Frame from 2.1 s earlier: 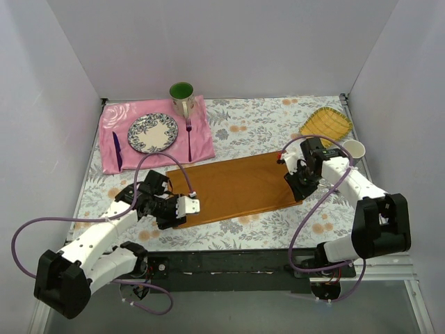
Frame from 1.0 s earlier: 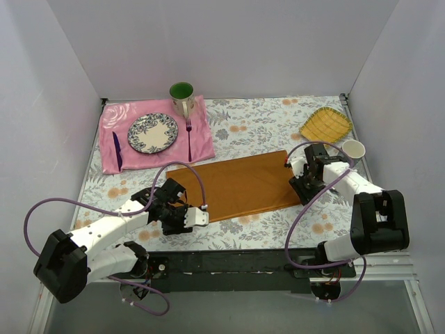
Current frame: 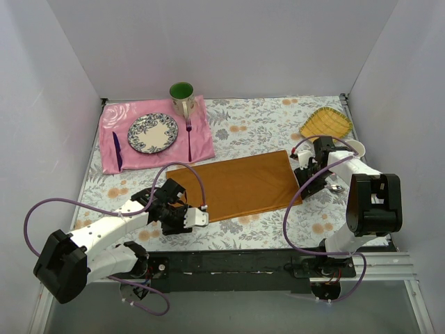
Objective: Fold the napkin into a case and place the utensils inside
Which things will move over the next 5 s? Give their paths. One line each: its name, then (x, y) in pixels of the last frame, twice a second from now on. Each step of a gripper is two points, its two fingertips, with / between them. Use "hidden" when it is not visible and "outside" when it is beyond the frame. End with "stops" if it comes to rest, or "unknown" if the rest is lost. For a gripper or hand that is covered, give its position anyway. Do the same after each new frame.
robot's left gripper: (179, 225)/(179, 233) (179, 226)/(178, 234) (178, 227)/(178, 234) (178, 224)/(178, 230) (177, 225)/(177, 228) (177, 225)/(177, 226) (176, 226)/(176, 227) (177, 216)/(178, 228) (180, 195)/(184, 205) (172, 196)/(178, 203) (174, 190)/(180, 196)
robot's right gripper: (302, 198)/(306, 196) (301, 200)/(305, 198) (302, 200)/(306, 198) (301, 200)/(306, 198) (301, 200)/(306, 198) (301, 200)/(306, 198) (302, 200)/(307, 198) (302, 197)/(312, 192) (296, 172)/(300, 170) (280, 186)/(281, 184) (279, 196)/(279, 196)

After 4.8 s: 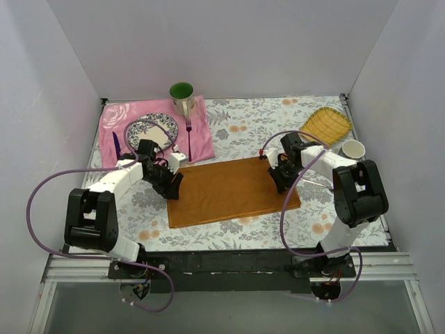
robot's left gripper: (172, 192)/(179, 198) (178, 189)/(184, 196) (208, 165)/(220, 166) (207, 175)/(215, 165) (200, 173)/(206, 162) (196, 180)/(203, 167) (194, 180)/(200, 167) (177, 159)/(187, 149) (159, 187)/(166, 181) (162, 193)/(171, 188) (167, 190)/(173, 188)
robot's right gripper: (279, 193)/(279, 193) (277, 207)/(278, 207) (233, 173)/(241, 167) (218, 168)/(225, 169) (213, 170)/(217, 174) (216, 162)/(218, 171) (223, 156)/(223, 168) (225, 151)/(226, 157) (244, 181)/(244, 181) (250, 190)/(250, 190) (258, 194)/(258, 194)

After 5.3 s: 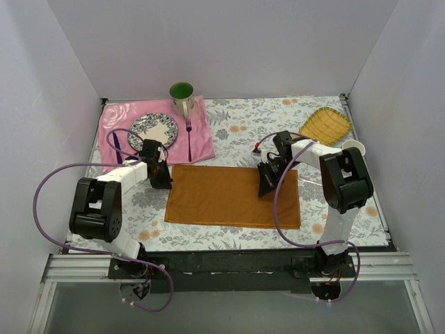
orange-brown cloth napkin: (233, 197) (233, 197) (233, 197) (233, 197) (239, 196) (250, 197) (260, 198) (265, 198) (265, 198) (260, 201) (252, 196)
robot's left gripper: (170, 187)/(171, 187) (170, 187)/(178, 185) (165, 189)/(174, 187) (173, 185)/(175, 185) (186, 177)/(188, 177) (224, 176)/(225, 176) (263, 185)/(265, 185) (278, 191)/(289, 190) (229, 171)/(242, 169) (224, 196)/(237, 195) (225, 194)/(227, 194)
robot's right gripper: (259, 196)/(259, 196) (260, 198)/(260, 198) (260, 198)/(260, 198) (260, 198)/(260, 198) (259, 198)/(259, 198) (271, 181)/(271, 181) (298, 180)/(298, 180) (307, 182)/(307, 182) (303, 182)/(305, 183) (294, 194)/(294, 194) (284, 206)/(287, 205)

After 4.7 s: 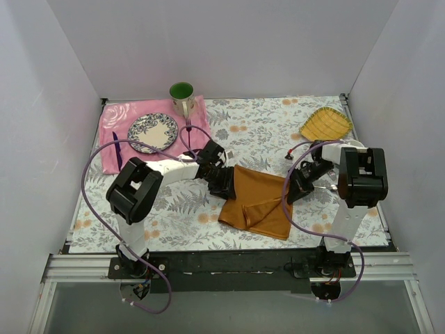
orange-brown cloth napkin: (257, 202) (249, 192) (250, 186) (245, 191) (236, 195) stops
robot's left gripper: (228, 198)/(235, 198) (224, 182)/(225, 182) (212, 162)/(225, 170) (196, 158)/(212, 164) (186, 154)/(199, 162) (218, 173)/(228, 186) (216, 176)/(228, 187) (220, 185)/(229, 194) (217, 196)/(221, 206) (204, 205)/(205, 221) (209, 215)/(208, 228)
robot's right gripper: (288, 202)/(288, 202) (287, 194)/(291, 193) (286, 164)/(293, 163) (281, 186)/(283, 186) (273, 195)/(277, 195) (266, 195)/(269, 195) (265, 202)/(268, 202) stops

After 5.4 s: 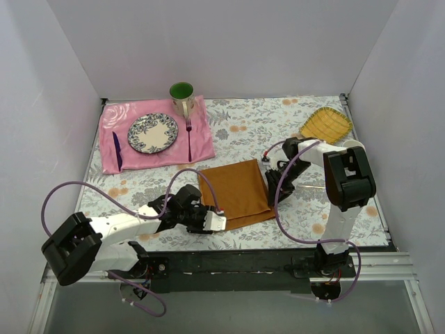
robot's left gripper: (210, 219)/(208, 229) (212, 219)/(211, 225) (210, 219)/(210, 221) (212, 216)/(212, 218) (209, 216)/(209, 223) (210, 218)/(209, 223) (210, 218)/(209, 220) (214, 213)/(213, 215) (214, 217)/(214, 219) (214, 219)/(213, 222) (214, 216)/(213, 226)

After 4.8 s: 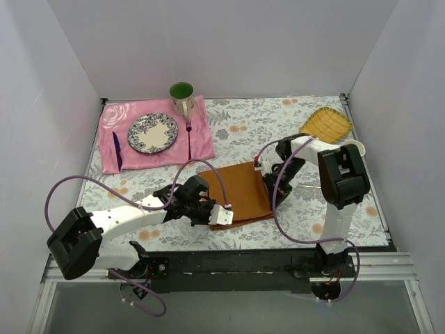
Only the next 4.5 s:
robot's left gripper: (214, 220)/(213, 222) (210, 203)/(212, 221) (212, 159)/(227, 167) (220, 165)/(228, 156) (225, 169)/(230, 156) (221, 171)/(224, 157) (215, 171)/(217, 158) (221, 169)/(224, 156) (218, 178)/(224, 164) (217, 178)/(224, 165)
robot's right gripper: (271, 210)/(271, 210) (268, 204)/(272, 203) (254, 154)/(262, 147) (235, 156)/(241, 161) (230, 160)/(234, 168) (232, 161)/(235, 170) (232, 161)/(235, 170) (232, 157)/(234, 166) (238, 180)/(242, 188) (244, 184)/(249, 191)

